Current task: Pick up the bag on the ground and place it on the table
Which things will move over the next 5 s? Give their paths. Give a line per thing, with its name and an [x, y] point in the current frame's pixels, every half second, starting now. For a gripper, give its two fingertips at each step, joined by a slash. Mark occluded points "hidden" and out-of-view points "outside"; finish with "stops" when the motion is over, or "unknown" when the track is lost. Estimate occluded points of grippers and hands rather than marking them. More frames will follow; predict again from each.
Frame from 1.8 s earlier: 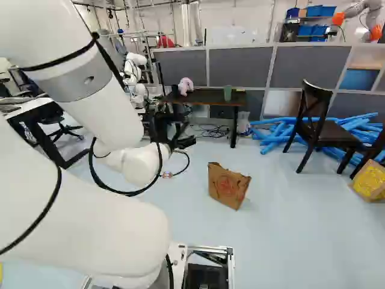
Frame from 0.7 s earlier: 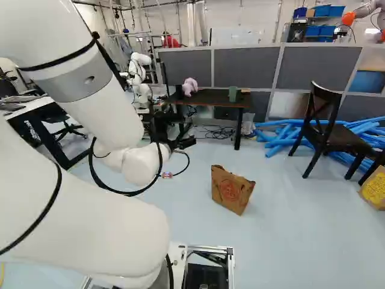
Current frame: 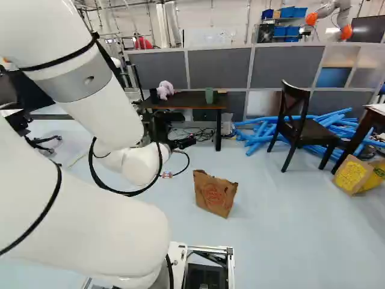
brown paper bag: [214, 193] [209, 198] [208, 205] stops
black two-finger gripper: [158, 114]/[182, 115] [158, 114]/[182, 115] [159, 113]/[182, 114] [160, 111]/[184, 112] [163, 110]/[186, 111] [167, 111]/[189, 113] [171, 114]/[192, 116] [175, 117]/[194, 119] [179, 124]/[197, 126] [183, 133]/[200, 135] [186, 146]/[203, 147]

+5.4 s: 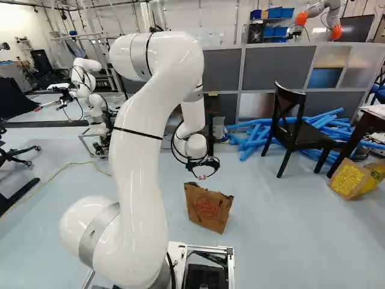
black two-finger gripper: [188, 157]/[205, 156] [190, 172]/[206, 167] [191, 182]/[207, 174] [192, 190]/[208, 180] [194, 194]/[208, 183] [195, 198]/[209, 186] [197, 200]/[210, 188] [198, 202]/[211, 190] [200, 203]/[210, 192] [205, 199]/[206, 196] [205, 198]/[207, 196]

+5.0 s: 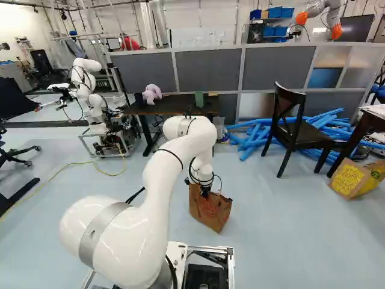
brown paper bag: [209, 207] [208, 205] [206, 203] [203, 203] [201, 202] [198, 200] [196, 199] [195, 198] [194, 196] stops
black two-finger gripper: [205, 198]/[207, 196] [204, 196]/[206, 193] [201, 194]/[203, 192] [198, 193]/[200, 190] [195, 191]/[197, 189] [192, 189]/[194, 187] [189, 187]/[192, 185] [188, 185]/[191, 183] [187, 183]/[189, 181] [186, 182]/[189, 179] [185, 180]/[188, 177]

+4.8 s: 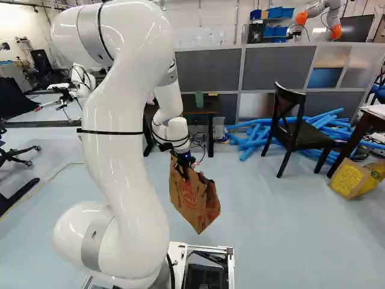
brown paper bag: [194, 195] [193, 194] [192, 191] [190, 189] [190, 186] [189, 183] [188, 177] [188, 171] [187, 165] [187, 160] [187, 156]
black two-finger gripper: [186, 181]/[188, 178] [185, 179]/[187, 176] [183, 175]/[185, 172] [182, 171]/[184, 168] [181, 166]/[183, 164] [180, 161]/[182, 159] [179, 155]/[181, 153] [177, 149]/[179, 147] [175, 143]/[178, 140] [175, 136]/[178, 133] [175, 133]/[178, 130]

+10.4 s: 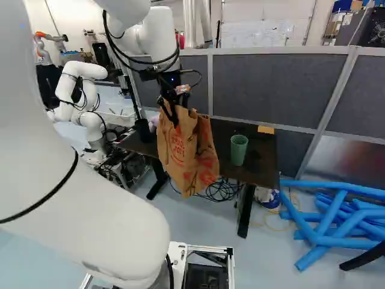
brown paper bag: [187, 149] [188, 145] [189, 138] [189, 135] [189, 131] [187, 130] [185, 125] [187, 122] [190, 125] [194, 127] [196, 128]
black two-finger gripper: [175, 127]/[178, 125] [176, 124]/[179, 122] [178, 120]/[181, 117] [179, 116]/[182, 114] [181, 113]/[183, 111] [180, 110]/[183, 108] [182, 105]/[185, 104] [190, 104]/[192, 104] [193, 106]/[196, 106] [197, 108]/[199, 109] [199, 110]/[201, 110]

